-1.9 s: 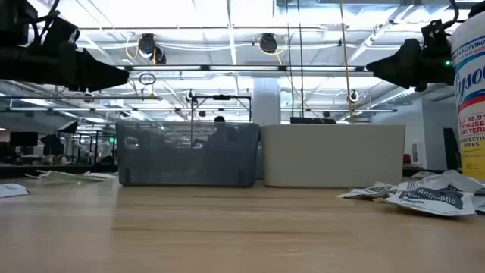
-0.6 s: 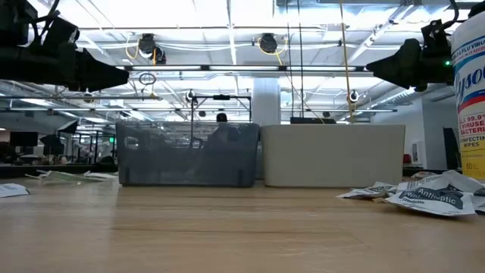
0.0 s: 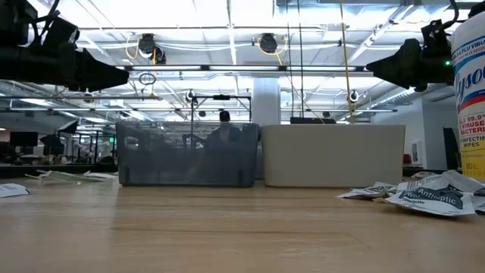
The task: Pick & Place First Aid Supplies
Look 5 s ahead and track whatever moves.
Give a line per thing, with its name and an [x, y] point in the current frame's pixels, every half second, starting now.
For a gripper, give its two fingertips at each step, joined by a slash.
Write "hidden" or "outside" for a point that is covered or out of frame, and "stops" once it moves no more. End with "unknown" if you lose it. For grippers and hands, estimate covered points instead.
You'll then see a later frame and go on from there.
robot's left gripper: [129, 80]/[131, 75] [129, 80]/[131, 75] [129, 78]/[131, 72] [123, 58]/[127, 46] [115, 33]/[125, 12] [109, 42]/[128, 17] [100, 43]/[133, 22] [79, 50]/[117, 34] [59, 53]/[98, 44] [45, 83]/[80, 81] [48, 125]/[81, 128]

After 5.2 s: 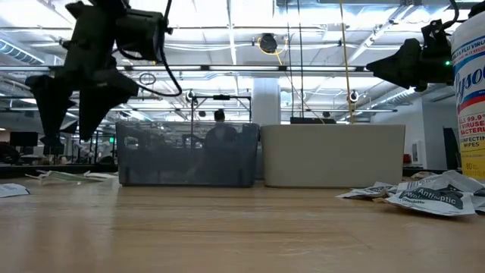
translucent gray bin: [187, 154] [187, 154] [185, 149] [183, 145] [180, 140] [173, 144] [165, 153] [167, 153] [171, 153] [177, 153] [182, 153]
long wrapped bandage: [68, 177] [68, 177] [68, 177] [68, 177] [70, 176] [70, 171] [71, 151] [90, 134] [121, 140] [119, 121] [117, 102]
robot's left gripper: [49, 141]/[82, 145] [49, 162]/[79, 170] [48, 177]/[76, 183] [37, 172]/[62, 181] [38, 176]/[55, 182] [45, 184]/[45, 184] [54, 150]/[54, 150] [81, 145]/[81, 145] [111, 146]/[111, 146] [124, 148]/[124, 148] [101, 121]/[101, 121]

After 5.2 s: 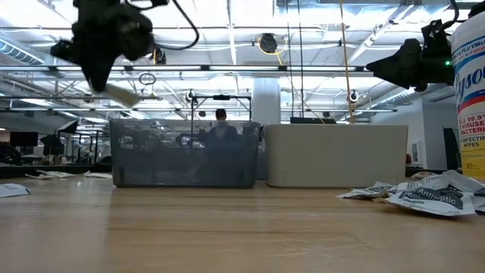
long wrapped bandage: [116, 94] [130, 75] [189, 73] [197, 96] [201, 141] [202, 158] [202, 167] [202, 174] stops
robot's left gripper: [99, 94]/[99, 94] [111, 74]/[111, 74] [171, 74]/[171, 74] [177, 95]/[177, 95] [185, 143]/[185, 143] [180, 149]/[185, 148] [177, 135]/[195, 124] [178, 113]/[192, 97] [167, 116]/[183, 103] [162, 123]/[183, 116] [159, 135]/[180, 130]

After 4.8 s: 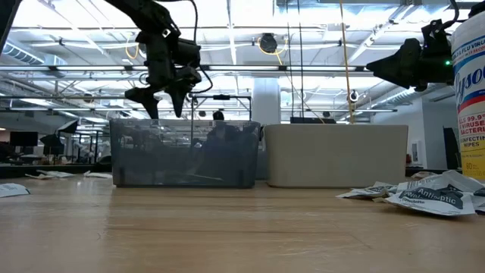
white wrapped bandage: hidden hidden hidden hidden hidden hidden hidden [158, 113] [168, 104] [179, 127] [188, 158]
robot's left gripper: [158, 125]/[178, 119] [160, 149]/[182, 146] [169, 170]/[190, 167] [173, 176]/[188, 174] [180, 172]/[181, 171] [176, 151]/[177, 151] [151, 126]/[151, 126] [167, 112]/[166, 112] [176, 96]/[176, 96] [190, 138]/[190, 138] [201, 142]/[196, 142]

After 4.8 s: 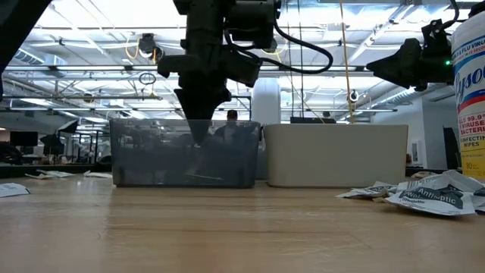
white wrapped bandage: [187, 146] [189, 171] stops
robot's left gripper: [200, 142]/[198, 142] [201, 140]/[192, 139] [186, 122]/[195, 117] [166, 121]/[184, 119] [172, 125]/[190, 123] [182, 133]/[199, 132] [183, 155]/[199, 155] [190, 167]/[206, 165] [194, 166]/[200, 165] [195, 166]/[195, 166] [194, 139]/[194, 139]

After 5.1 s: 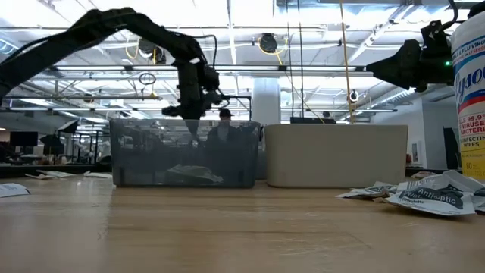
thin white bandage packet: [186, 140] [189, 116] [208, 97] [202, 86] [190, 137] [185, 160] [183, 166] stops
robot's left gripper: [193, 133]/[193, 133] [196, 113]/[196, 113] [220, 93]/[220, 93] [215, 84]/[215, 84] [201, 136]/[201, 136] [197, 153]/[196, 153] [200, 153]/[195, 149] [198, 130]/[201, 121] [176, 110]/[192, 102] [150, 111]/[174, 106] [150, 117]/[175, 115]

